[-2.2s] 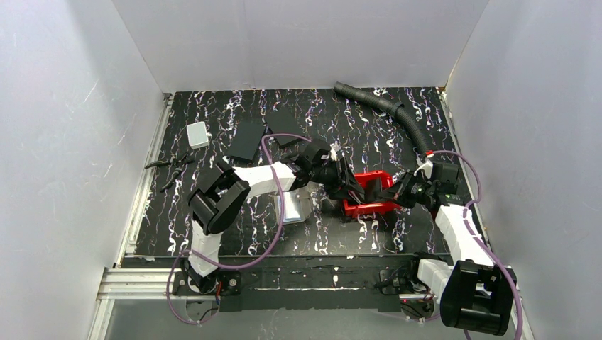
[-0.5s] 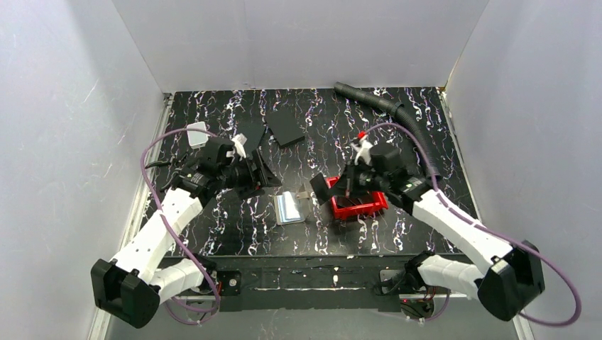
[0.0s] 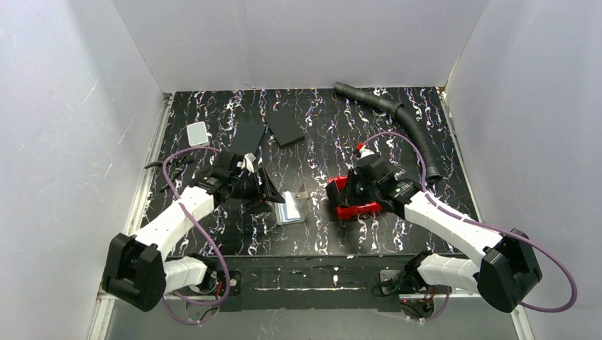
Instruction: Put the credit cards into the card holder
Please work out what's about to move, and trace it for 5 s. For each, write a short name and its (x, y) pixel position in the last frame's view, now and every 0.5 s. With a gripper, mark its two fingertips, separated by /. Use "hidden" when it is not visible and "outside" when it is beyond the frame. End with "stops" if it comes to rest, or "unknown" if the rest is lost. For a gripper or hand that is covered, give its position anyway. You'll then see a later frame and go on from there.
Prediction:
black credit card: (333, 193) (352, 192) (297, 196) hidden hidden hidden hidden (313, 201) (314, 201) (311, 202) (309, 201)
grey card holder with clear sleeves: (292, 207) (292, 207) (292, 207) (292, 207) (292, 207) (297, 207) (303, 207) stops
red plastic bin: (357, 197) (381, 193) stops
robot's left gripper: (273, 209)/(284, 201) (276, 209)/(284, 204) (264, 213)/(272, 209) (261, 218)/(269, 214) (264, 218)/(272, 213) (275, 218)/(282, 212) (277, 215)/(285, 209) (277, 214)/(288, 206) (295, 213)/(299, 211) stops
robot's right gripper: (340, 198)/(340, 198) (358, 196)/(358, 196) (299, 202)/(299, 202) (290, 206)/(290, 206) (287, 208)/(287, 208) (296, 206)/(296, 206) (314, 206)/(314, 206) (318, 205)/(318, 205) (319, 206)/(319, 206) (321, 202)/(321, 202) (318, 206)/(318, 206)

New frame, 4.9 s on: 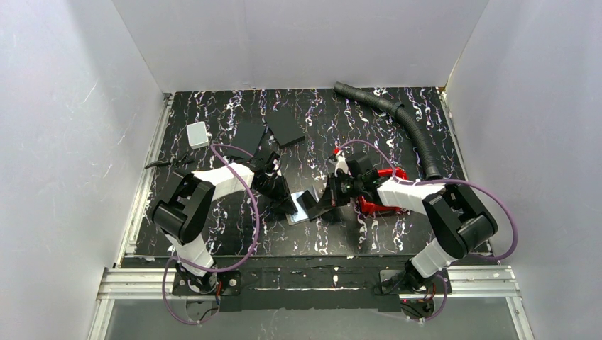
robot's right gripper: (317, 205)/(317, 205) (316, 202)/(316, 202) (317, 205)/(317, 205) (315, 204)/(315, 204) (313, 207)/(313, 207) (311, 209)/(311, 209) (313, 205)/(318, 206) (314, 206)/(323, 205) (314, 200)/(324, 198) (306, 201)/(317, 198) (301, 203)/(309, 201)

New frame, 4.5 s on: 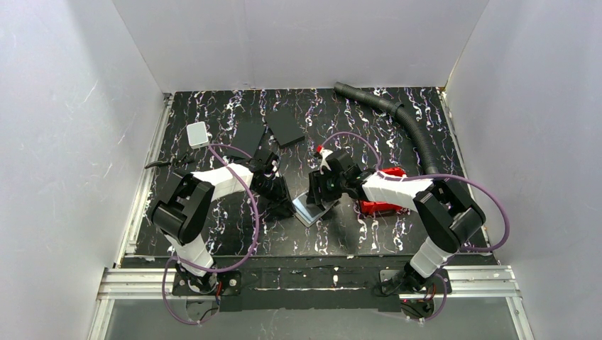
black credit card: (311, 205) (309, 207) (307, 209) (306, 210) (304, 211) (302, 210) stops
robot's left gripper: (289, 214)/(295, 211) (289, 214)/(293, 212) (284, 213)/(288, 211) (274, 211)/(283, 207) (282, 214)/(290, 209) (287, 211)/(294, 206) (292, 211)/(297, 206) (290, 214)/(295, 209) (291, 214)/(297, 209) (292, 217)/(301, 210) (297, 218)/(305, 211)
robot's right gripper: (307, 201)/(318, 198) (301, 203)/(310, 200) (297, 202)/(308, 201) (300, 206)/(314, 201) (303, 212)/(310, 208) (304, 211)/(312, 208) (306, 208)/(309, 208) stops

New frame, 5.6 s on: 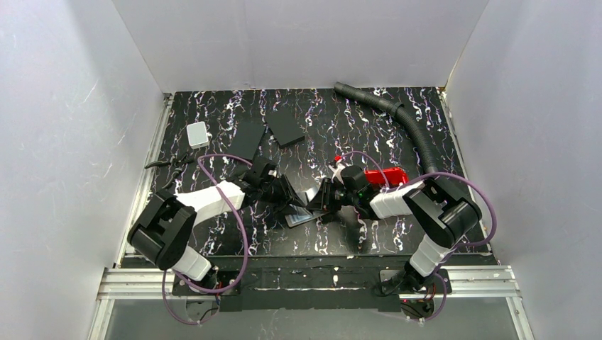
robot's left gripper: (298, 211)/(305, 206) (300, 206)/(306, 201) (289, 212)/(302, 204) (276, 207)/(294, 196) (278, 209)/(295, 197) (285, 210)/(300, 199) (293, 212)/(305, 203) (295, 210)/(306, 202) (297, 210)/(308, 202) (302, 203)/(313, 195) (305, 199)/(317, 191)
robot's right gripper: (307, 207)/(310, 207) (306, 206)/(311, 207) (305, 207)/(320, 206) (309, 206)/(316, 204) (313, 207)/(313, 207) (315, 207)/(315, 207) (314, 208)/(314, 208) (313, 208)/(313, 208) (313, 208)/(313, 208) (313, 208)/(314, 208) (319, 200)/(320, 200)

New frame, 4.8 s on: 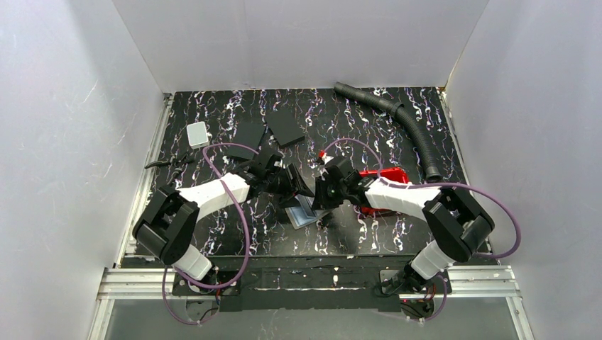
robot's left gripper: (302, 203)/(313, 195) (307, 197)/(319, 188) (314, 196)/(327, 188) (316, 201)/(331, 192) (315, 194)/(332, 186) (324, 188)/(341, 180) (344, 193)/(360, 189) (344, 195)/(361, 191) stops
robot's right gripper: (313, 207)/(314, 207) (323, 197)/(325, 197) (347, 185)/(349, 185) (356, 181)/(358, 181) (360, 178)/(364, 178) (367, 185)/(379, 187) (371, 191)/(378, 193) (369, 190)/(388, 197) (369, 186)/(389, 193) (368, 187)/(384, 191) (374, 185)/(378, 186)

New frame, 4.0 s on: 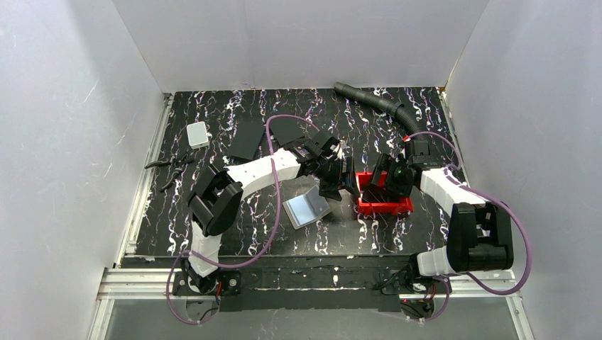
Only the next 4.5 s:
robot's right gripper: (368, 185)/(387, 193) (367, 188)/(386, 193) (373, 186)/(379, 187) (363, 189)/(384, 195) (363, 191)/(385, 196) (367, 188)/(375, 189) (374, 182)/(379, 183) (360, 189)/(382, 194) (372, 186)/(374, 187) (364, 185)/(387, 188)

